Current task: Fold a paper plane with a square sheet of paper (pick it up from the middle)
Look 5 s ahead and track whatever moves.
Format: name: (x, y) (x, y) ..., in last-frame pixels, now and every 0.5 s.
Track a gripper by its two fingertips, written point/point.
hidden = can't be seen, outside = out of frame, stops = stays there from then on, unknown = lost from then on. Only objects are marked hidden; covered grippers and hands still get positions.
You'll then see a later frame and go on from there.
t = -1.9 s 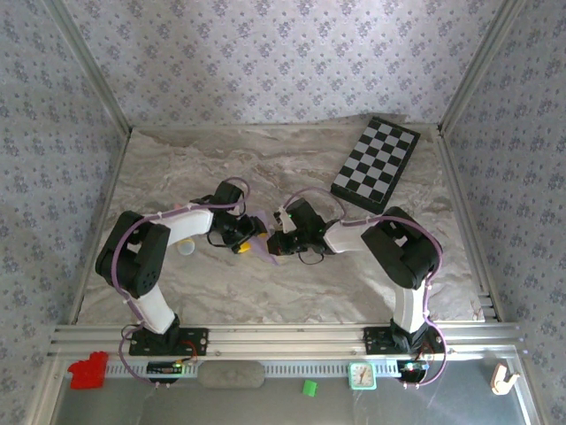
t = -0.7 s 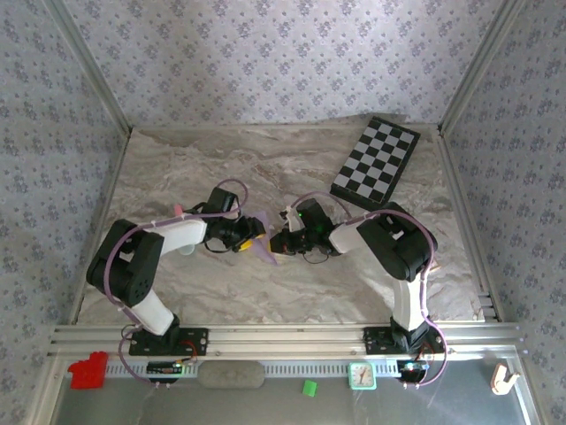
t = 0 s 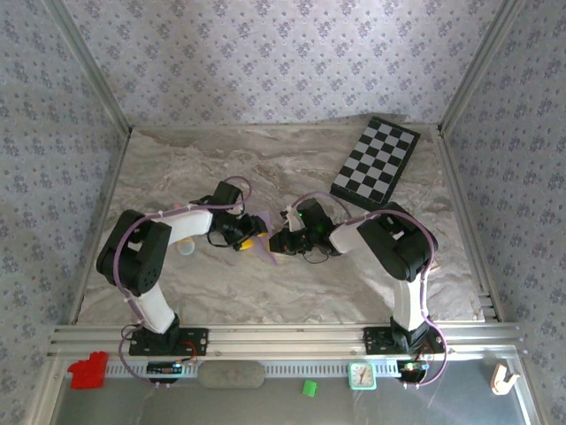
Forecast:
robot's left gripper: (252, 244)/(265, 235) (252, 244)/(267, 235) (253, 235)/(269, 225) (257, 231)/(264, 225) (259, 236)/(268, 229) (260, 239)/(271, 232) (260, 239)/(273, 232) (258, 229)/(272, 220) (260, 228)/(267, 222) (265, 231)/(270, 227) (266, 231)/(271, 227)

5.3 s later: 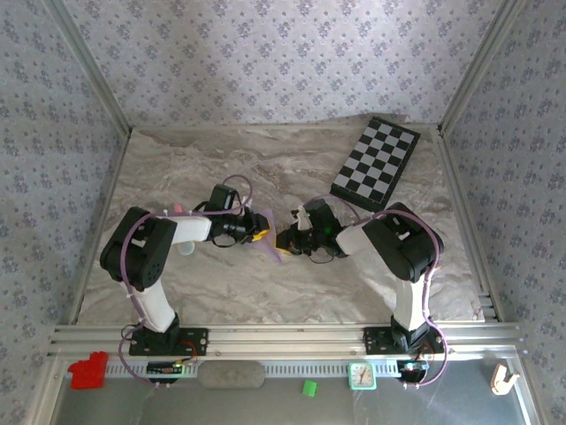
robot's right gripper: (275, 245)/(276, 246) (275, 245)/(277, 246) (278, 247)/(281, 249) (280, 252)/(283, 254) (281, 255)/(284, 256) (280, 244)/(283, 245) (275, 251)/(278, 252) (278, 252)/(281, 252) stops

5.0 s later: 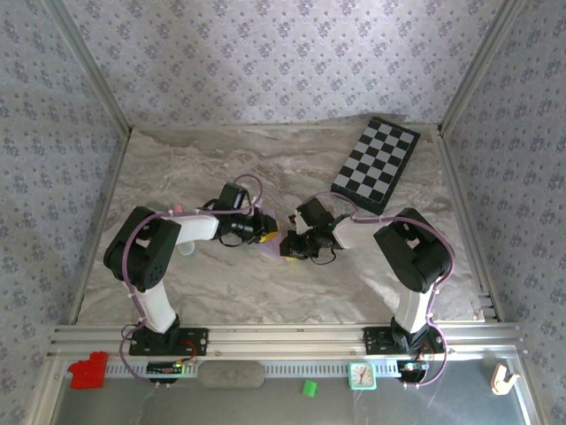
robot's left gripper: (275, 234)/(279, 231) (273, 234)/(277, 232) (272, 236)/(276, 234) (272, 236)/(276, 234) (271, 237)/(275, 234) (271, 237)/(275, 234) (271, 237)/(275, 234) (272, 237)/(276, 234) (272, 236)/(276, 233) (266, 227)/(270, 224) (261, 226)/(265, 223)
robot's right gripper: (281, 254)/(284, 255) (282, 254)/(284, 255) (282, 255)/(284, 255) (278, 254)/(281, 254) (281, 258)/(284, 258) (283, 260)/(286, 261) (288, 267)/(291, 268) (288, 255)/(289, 256) stops

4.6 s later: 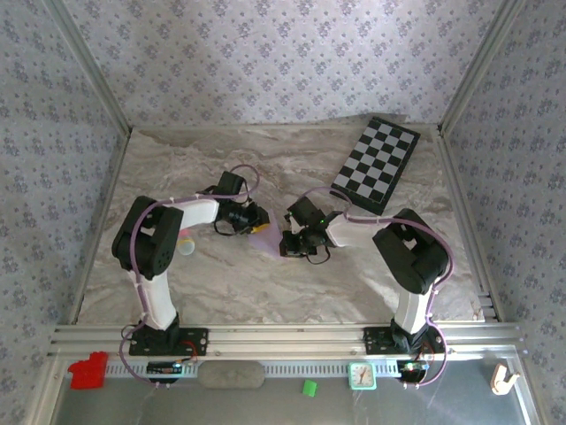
robot's left gripper: (264, 227)/(269, 224) (260, 225)/(264, 222) (245, 208)/(249, 206) (254, 202)/(258, 200) (266, 227)/(268, 226) (266, 227)/(267, 227) (265, 227)/(266, 227) (265, 228)/(266, 227) (266, 228)/(266, 227) (260, 209)/(270, 202) (248, 226)/(259, 215)
robot's right gripper: (284, 254)/(285, 254) (285, 254)/(285, 254) (284, 252)/(285, 252) (285, 255)/(286, 255) (287, 258)/(289, 259) (275, 243)/(276, 244) (277, 244)/(277, 244) (285, 262)/(285, 262) (295, 274)/(295, 274) (292, 239)/(300, 241) (281, 238)/(288, 240)

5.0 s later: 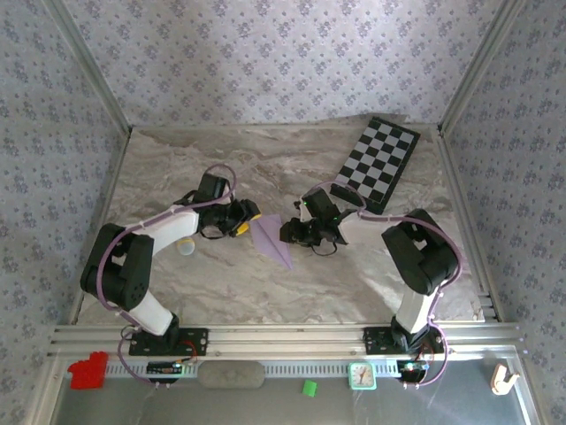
folded purple paper: (271, 238) (269, 238) (268, 219) (268, 200) (267, 184) (267, 183) (265, 182) (257, 183) (235, 199) (238, 209) (245, 221)
robot's left gripper: (248, 226)/(259, 215) (245, 226)/(255, 214) (252, 207)/(259, 195) (264, 197)/(268, 190) (269, 195)/(271, 191) (269, 195)/(271, 192) (269, 193)/(270, 192) (259, 196)/(259, 196) (248, 208)/(249, 208) (245, 222)/(247, 223) (253, 228)/(261, 232)
robot's right gripper: (281, 238)/(288, 239) (277, 239)/(278, 239) (273, 210)/(273, 210) (271, 192)/(271, 193) (272, 187)/(272, 187) (272, 185)/(273, 186) (274, 183)/(275, 186) (308, 184)/(315, 191) (330, 201)/(344, 208) (334, 203)/(349, 209) (335, 203)/(350, 210)

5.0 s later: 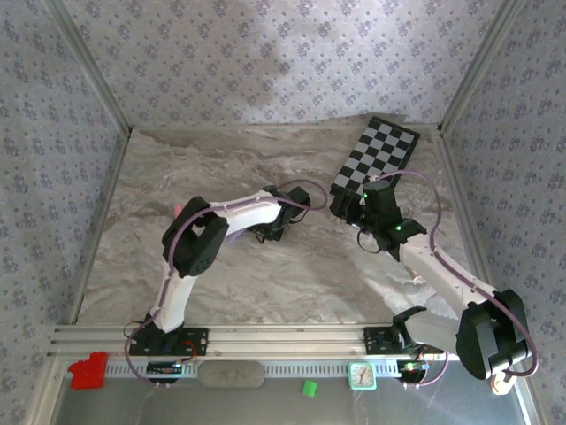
folded purple paper: (245, 221) (252, 221) (259, 220) (266, 220) (269, 231) stops
robot's left gripper: (253, 228)/(262, 232) (270, 241)/(281, 241) (245, 226)/(257, 223) (254, 229)/(264, 225) (257, 243)/(266, 238) (258, 243)/(265, 239) (258, 243)/(265, 239) (257, 243)/(263, 239) stops
robot's right gripper: (336, 203)/(350, 210) (338, 203)/(352, 211) (332, 206)/(346, 213) (312, 216)/(325, 225) (287, 235)/(297, 244) (278, 238)/(285, 245) (277, 237)/(285, 245) (277, 238)/(284, 245) (276, 237)/(283, 245) (283, 234)/(290, 242) (273, 236)/(279, 243)

